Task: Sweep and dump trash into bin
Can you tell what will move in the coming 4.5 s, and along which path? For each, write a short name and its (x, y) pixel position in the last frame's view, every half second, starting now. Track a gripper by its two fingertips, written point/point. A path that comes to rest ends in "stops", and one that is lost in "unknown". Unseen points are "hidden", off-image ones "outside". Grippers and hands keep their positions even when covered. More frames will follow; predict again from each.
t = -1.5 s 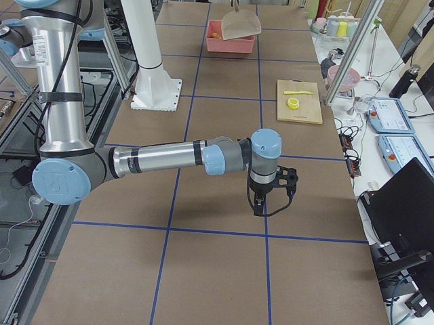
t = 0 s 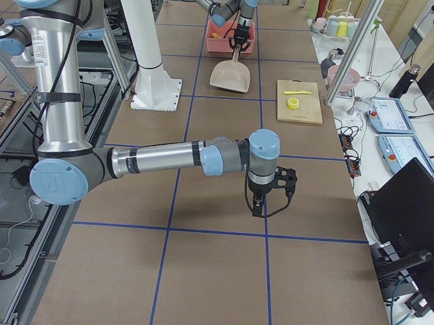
robot's left gripper: (238, 58)/(233, 56) (239, 59)/(234, 58) (244, 59)/(231, 56) (246, 53)/(232, 51) (250, 34)/(238, 35) (251, 12)/(242, 15) (247, 1)/(243, 6) outside/(241, 2) outside outside

